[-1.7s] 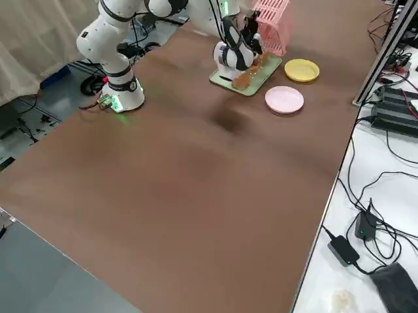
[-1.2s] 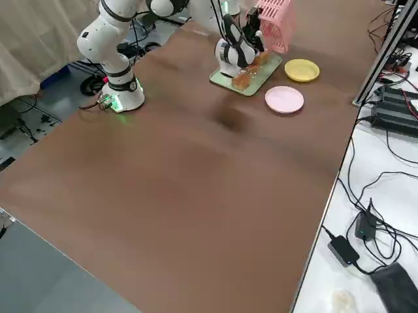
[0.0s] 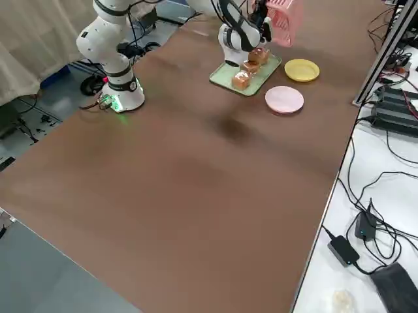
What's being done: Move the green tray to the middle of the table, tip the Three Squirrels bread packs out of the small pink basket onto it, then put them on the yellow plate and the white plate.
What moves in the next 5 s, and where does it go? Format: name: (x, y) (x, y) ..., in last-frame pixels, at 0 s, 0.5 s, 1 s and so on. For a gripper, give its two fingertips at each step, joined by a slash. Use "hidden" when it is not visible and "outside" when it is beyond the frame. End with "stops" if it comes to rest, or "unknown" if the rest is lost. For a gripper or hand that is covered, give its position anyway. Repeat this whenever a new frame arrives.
pink plastic basket: (281, 14) (283, 19) (281, 28) (277, 39) (270, 53) (246, 77) (231, 100) (220, 120) (217, 127) (215, 134) (213, 137)
robot's left gripper: outside outside outside outside (300, 6)/(303, 1) (274, 29)/(276, 23) (261, 50)/(262, 41) (257, 54)/(258, 45) (256, 57)/(257, 48) (259, 60)/(260, 52) (259, 57)/(261, 50)
robot's right gripper: outside outside outside outside (271, 20)/(271, 18) (255, 47)/(255, 46) (234, 78)/(235, 77) (230, 95)/(231, 93) (226, 106)/(227, 105) (225, 110)/(226, 109) (223, 112)/(226, 109)

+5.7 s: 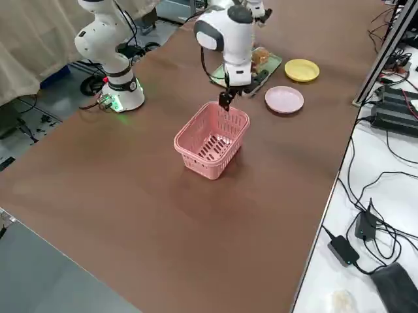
wrapped bread pack: (250, 67) (250, 67) (250, 67) (250, 67) (250, 67) (250, 67) (250, 67) (250, 67) (250, 66) (254, 61) (257, 56)
wrapped bread pack: (260, 55) (261, 56) (261, 56) (262, 57) (265, 58) (268, 59) stops
robot's left gripper: (244, 43)/(248, 38) (239, 42)/(243, 38) (247, 47)/(250, 43) (249, 50)/(253, 45) (254, 53)/(258, 48) (265, 46)/(269, 39) (265, 45)/(270, 38) (251, 65)/(257, 57) (248, 71)/(255, 63) (248, 73)/(254, 66) (261, 65)/(264, 60)
robot's right gripper: (228, 109)/(241, 96) (232, 79)/(248, 65) (217, 60)/(235, 47) stops

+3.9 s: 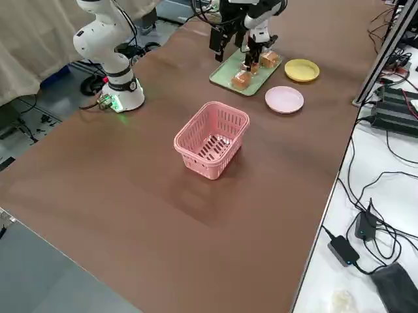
wrapped bread pack: (250, 67) (253, 62) (256, 57) (257, 54) (247, 62) (237, 69) (229, 75) stops
robot's left gripper: (249, 70)/(256, 62) (248, 73)/(254, 65) (257, 69)/(261, 64) (255, 55)/(258, 50) (227, 60)/(230, 56) (230, 72)/(232, 68) (234, 76)/(236, 72) (234, 76)/(237, 69) (243, 65)/(246, 57) (280, 29)/(283, 20) (321, 3)/outside
robot's right gripper: (220, 60)/(237, 47) (220, 60)/(237, 47) (220, 60)/(237, 47) (220, 60)/(237, 47) (219, 61)/(236, 48) (217, 62)/(235, 49) (216, 66)/(234, 53) (217, 67)/(235, 54) (220, 66)/(237, 52) (232, 66)/(244, 53) (240, 74)/(250, 62)

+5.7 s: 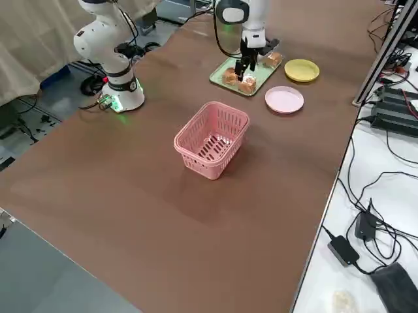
wrapped bread pack: (247, 85) (247, 85) (247, 85) (247, 85) (248, 84) (248, 84) (249, 84) (250, 84) (262, 84) (278, 83) (282, 88)
wrapped bread pack: (272, 59) (272, 59) (272, 59) (272, 59) (272, 59) (272, 60) (273, 60) (273, 61) (285, 58) (300, 54) (302, 57)
robot's left gripper: outside outside (297, 18)/(303, 13) (279, 43)/(284, 36) (275, 61)/(280, 53) (274, 65)/(278, 57) (273, 65)/(277, 58) (276, 64)/(278, 60) (293, 57)/(293, 54) (309, 51)/(309, 48) (312, 59)/(311, 57)
robot's right gripper: (241, 80)/(252, 71) (244, 83)/(254, 75) (245, 85)/(256, 77) (245, 85)/(254, 77) (245, 87)/(254, 78) (245, 88)/(253, 80) (246, 88)/(252, 81) (249, 86)/(253, 81) (257, 85)/(262, 80) (276, 83)/(281, 78) (287, 92)/(293, 87)

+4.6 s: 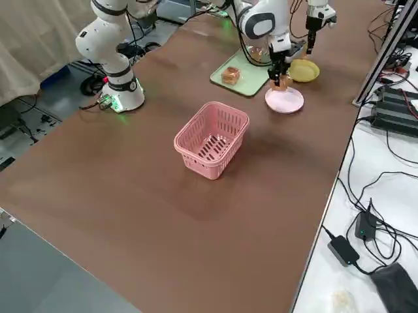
wrapped bread pack: (281, 83) (282, 89) (283, 95) (284, 98) stops
wrapped bread pack: (231, 76) (231, 76) (231, 76) (231, 76) (231, 76) (231, 76) (231, 76) (231, 76) (231, 77) (231, 77) (239, 76)
wrapped bread pack: (303, 53) (302, 59) (301, 64) (300, 68) stops
wrapped bread pack: (255, 55) (255, 55) (255, 55) (255, 55) (255, 55) (255, 55) (255, 55) (255, 55) (256, 55) (269, 48) (284, 43)
robot's left gripper: (309, 53)/(309, 50) (313, 60)/(312, 57) (311, 66)/(310, 63) (312, 67)/(310, 60) (310, 56)/(310, 47) (270, 44)/(274, 35) (253, 47)/(255, 39) (254, 52)/(256, 43) (257, 60)/(259, 52) (262, 61)/(262, 55) (296, 38)/(296, 33)
robot's right gripper: (278, 85)/(284, 80) (287, 95)/(292, 89) (284, 98)/(289, 93) (282, 98)/(291, 89) (275, 85)/(284, 75) (243, 73)/(252, 65) (232, 73)/(240, 65) (228, 74)/(236, 66) (229, 79)/(236, 71) (229, 81)/(236, 73) (233, 80)/(238, 75)

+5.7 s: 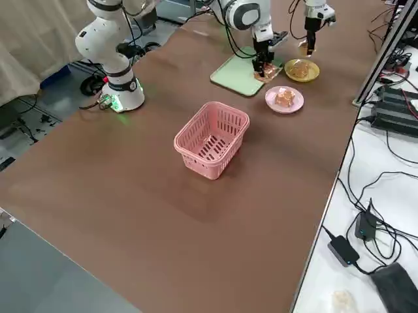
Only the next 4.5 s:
wrapped bread pack: (266, 73) (274, 78) (281, 82) (287, 86) (287, 88) (287, 90) (287, 90) (286, 89) stops
wrapped bread pack: (306, 48) (306, 53) (305, 58) (305, 62) stops
robot's left gripper: (309, 54)/(308, 49) (315, 57)/(313, 51) (315, 57)/(312, 52) (310, 60)/(308, 55) (310, 64)/(308, 58) (311, 64)/(308, 57) (311, 64)/(308, 56) (312, 63)/(308, 56) (314, 61)/(310, 54) (316, 57)/(312, 50)
robot's right gripper: (263, 77)/(268, 71) (278, 81)/(284, 76) (287, 82)/(292, 76) (283, 90)/(288, 85) (284, 91)/(289, 86) (282, 94)/(291, 84) (284, 94)/(294, 85) (286, 85)/(295, 74) (287, 82)/(298, 72) (283, 66)/(295, 58)

